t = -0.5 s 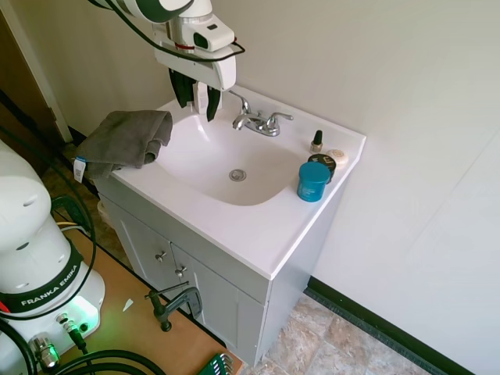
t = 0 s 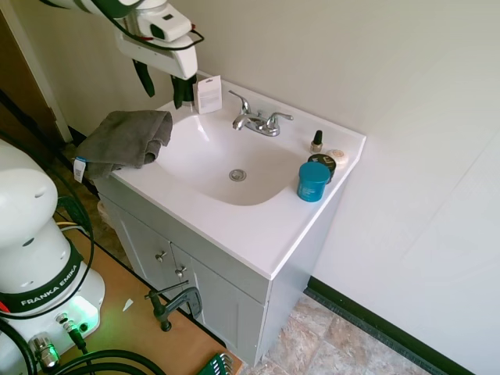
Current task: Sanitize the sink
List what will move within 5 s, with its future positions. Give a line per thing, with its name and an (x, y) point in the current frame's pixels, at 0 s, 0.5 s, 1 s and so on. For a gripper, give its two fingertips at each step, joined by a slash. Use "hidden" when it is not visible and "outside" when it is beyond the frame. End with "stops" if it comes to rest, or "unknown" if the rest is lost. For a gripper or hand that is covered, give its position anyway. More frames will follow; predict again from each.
gray towel with tag: (125, 141) (125, 141) (125, 141) (125, 142) (127, 141) (155, 150) (182, 165) (201, 175) (231, 186) (246, 185) (240, 181)
gripper: (184, 106)/(160, 95) (140, 104)/(118, 93) (134, 131)/(113, 121) (135, 143)/(114, 132) (134, 141)/(120, 133) (161, 140)/(157, 134) (180, 166)/(177, 160) (202, 181)/(197, 177) (238, 195)/(232, 192) (256, 191)/(249, 189) (237, 186)/(231, 184)

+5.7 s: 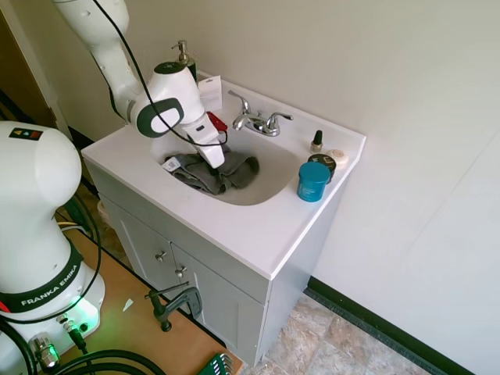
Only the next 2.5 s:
gray towel with tag: (211, 170) (200, 159) (181, 153) (161, 148) (151, 137) (142, 126)
gripper: (214, 172)/(210, 168) (201, 161)/(199, 155) (188, 147)/(187, 141) (166, 149)/(162, 142) (159, 126)/(153, 121) (143, 118)/(136, 114)

